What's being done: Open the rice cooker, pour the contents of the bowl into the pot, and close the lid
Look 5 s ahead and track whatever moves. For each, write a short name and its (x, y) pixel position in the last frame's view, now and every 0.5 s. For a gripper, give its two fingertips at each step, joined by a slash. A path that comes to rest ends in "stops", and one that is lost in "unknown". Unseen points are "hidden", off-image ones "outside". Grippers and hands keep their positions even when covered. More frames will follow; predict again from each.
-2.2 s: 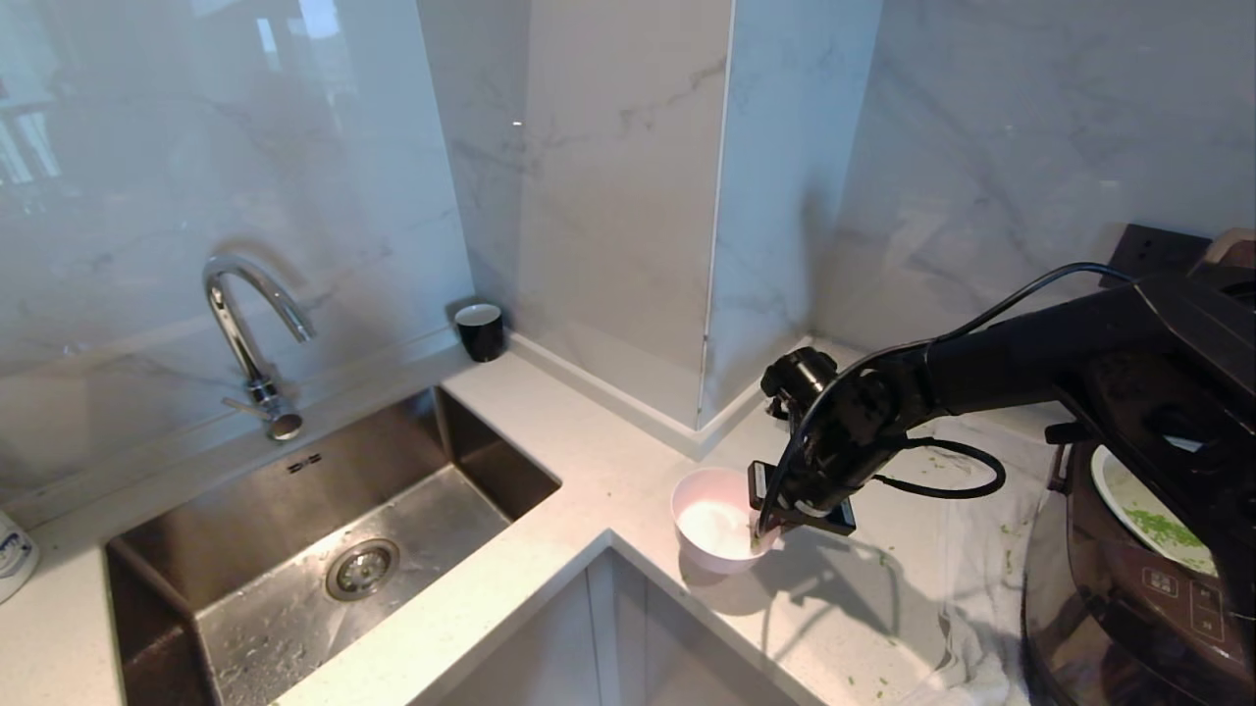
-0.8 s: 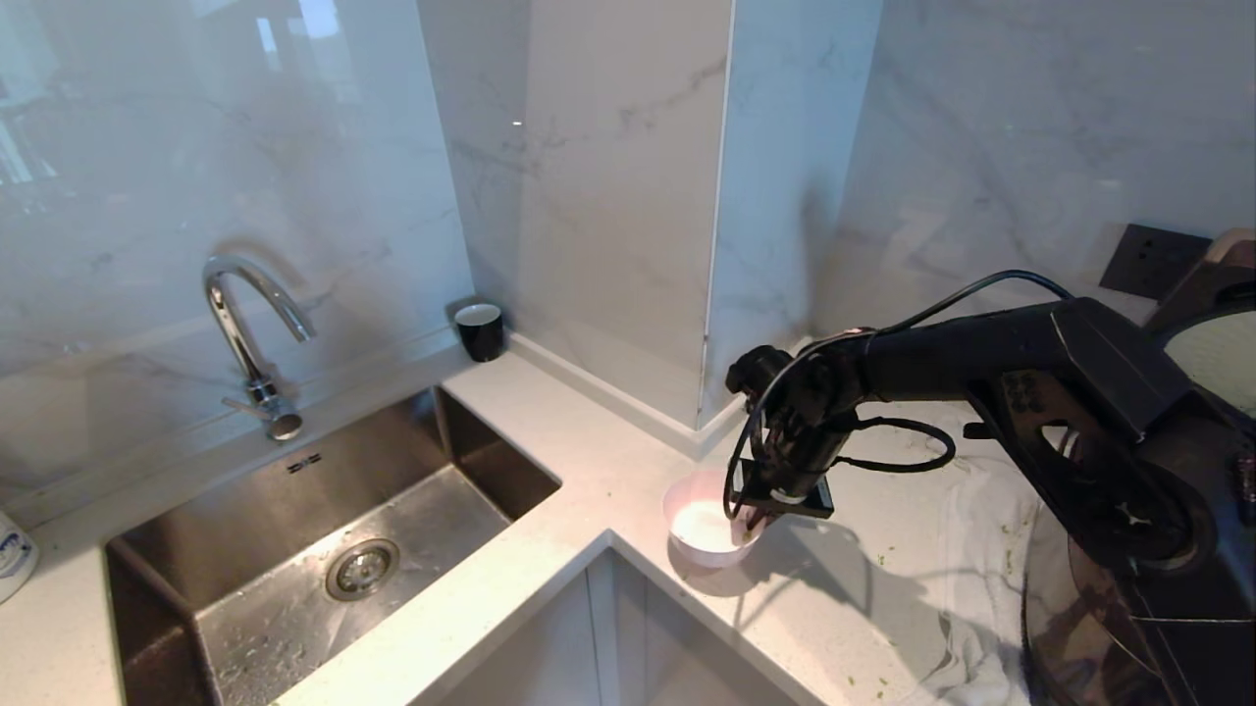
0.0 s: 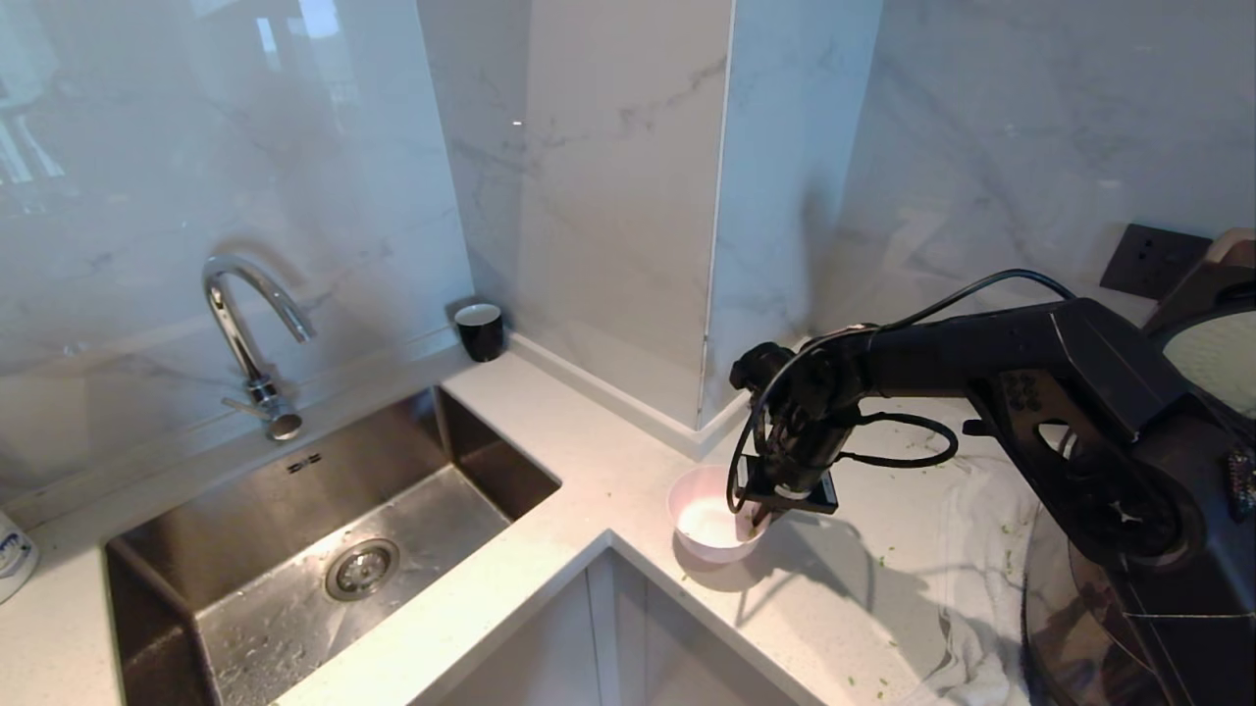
chrome faucet handle: (263, 416) (263, 416) (263, 416) (247, 401) stops
robot's right gripper: (756, 520)/(757, 520) (756, 519)/(757, 520) (757, 523)/(758, 523) (750, 525)/(751, 525) (731, 513)/(774, 519) (735, 471)/(805, 485) (748, 467)/(833, 491) (806, 472)/(905, 504) (899, 529)/(958, 545) (1024, 562)/(1026, 563) (1178, 594)/(1179, 594)

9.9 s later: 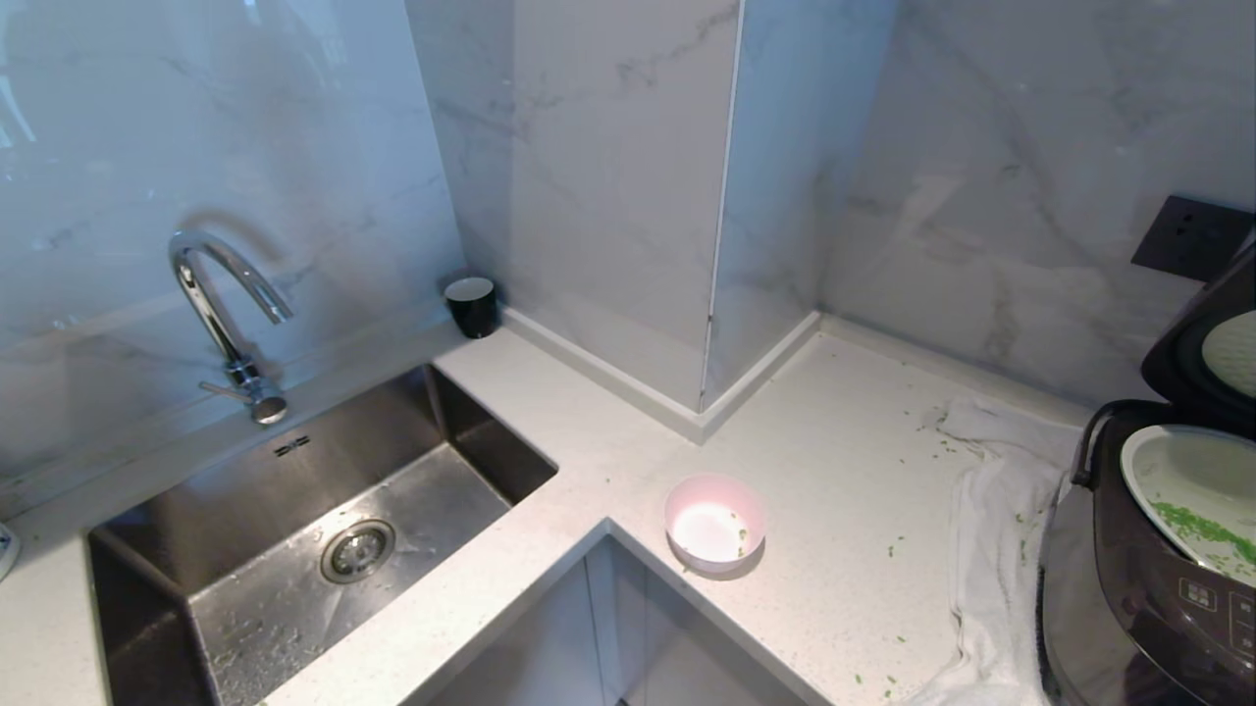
robot's left gripper: outside outside outside outside outside outside outside outside (47, 522)/(52, 521) (133, 427)/(137, 426) (167, 423)/(169, 422)

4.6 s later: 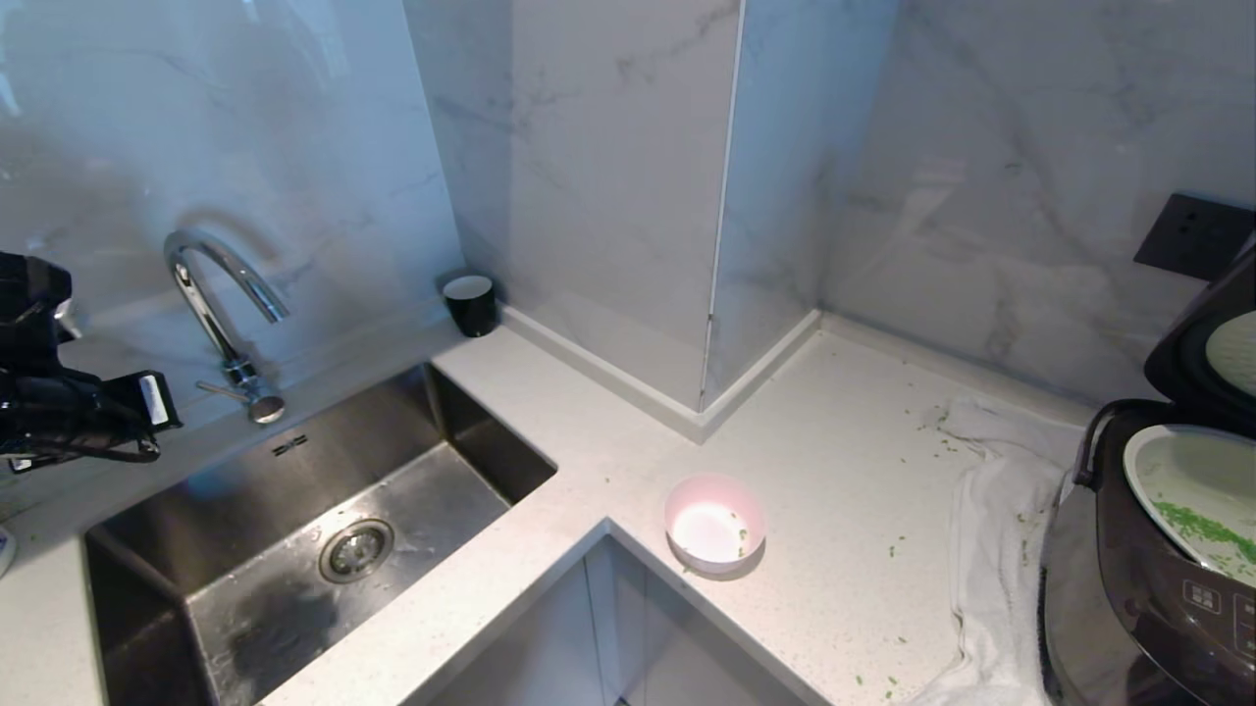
robot's left gripper: (139, 429)/(143, 428) (168, 415)/(171, 414) (166, 403)/(169, 403) (170, 400)/(172, 399) (160, 390)/(163, 389) (162, 378)/(164, 377) (191, 369)/(193, 368) (199, 372)/(201, 371) (204, 376)/(206, 375) stops

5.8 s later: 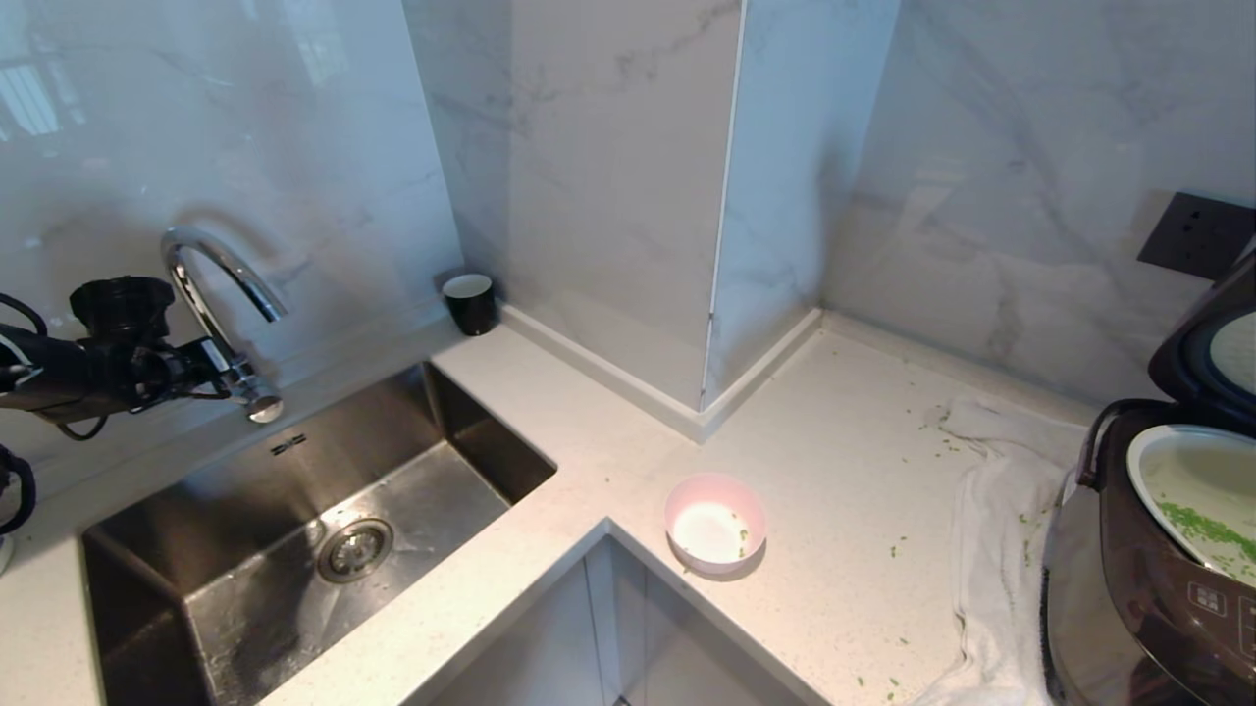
robot's left gripper: (192, 376)/(195, 375) (184, 386)/(186, 385) (199, 387)/(201, 386) (202, 391)/(205, 390) (201, 388)/(203, 387) (194, 383)/(196, 382) (199, 387)/(201, 386) (176, 373)/(178, 372) (144, 377)/(147, 376) (125, 402)/(128, 401) (97, 443)/(100, 443)

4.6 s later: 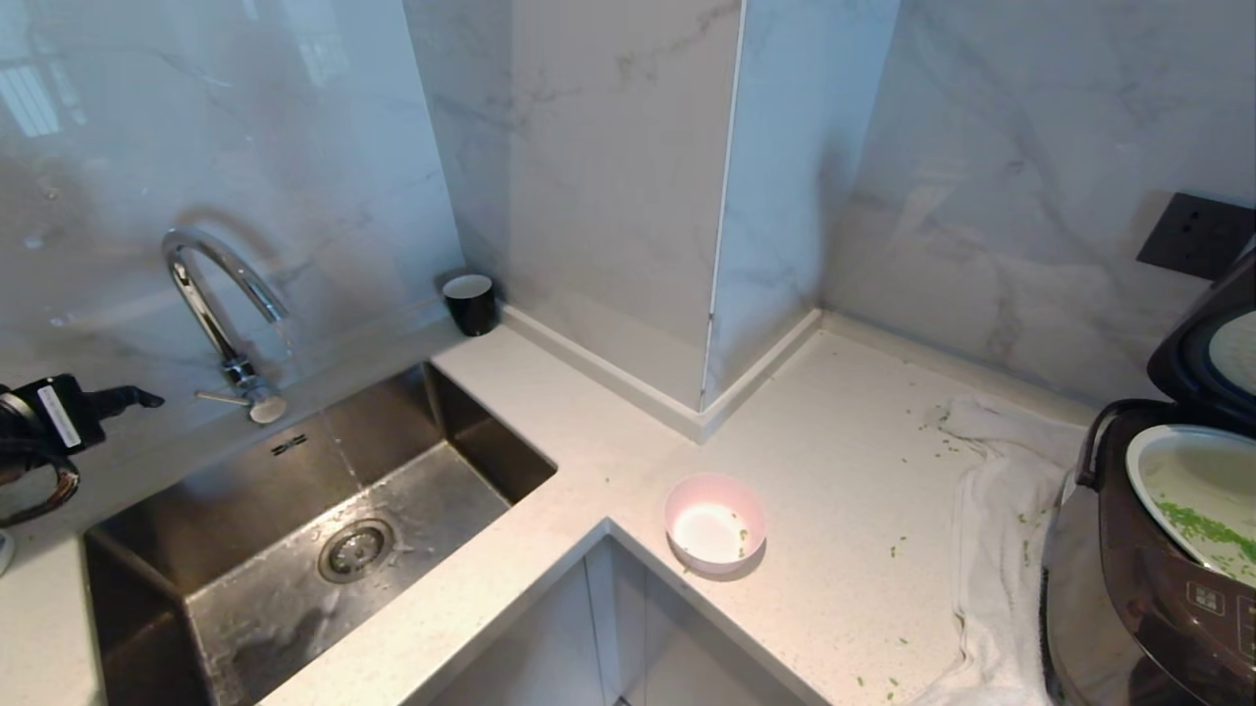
pink bowl: (716, 524) (716, 524) (716, 524) (716, 524) (716, 524) (716, 524) (716, 524) (710, 502) (706, 460) (715, 423) (724, 386)
chrome faucet handle: (245, 404) (245, 404) (249, 404) (249, 404) (249, 404) (249, 404) (249, 404) (261, 391) (293, 363) (333, 333) (374, 304)
robot's left gripper: (120, 407)/(123, 406) (86, 456)/(89, 456) (2, 524)/(6, 526) outside outside outside stops

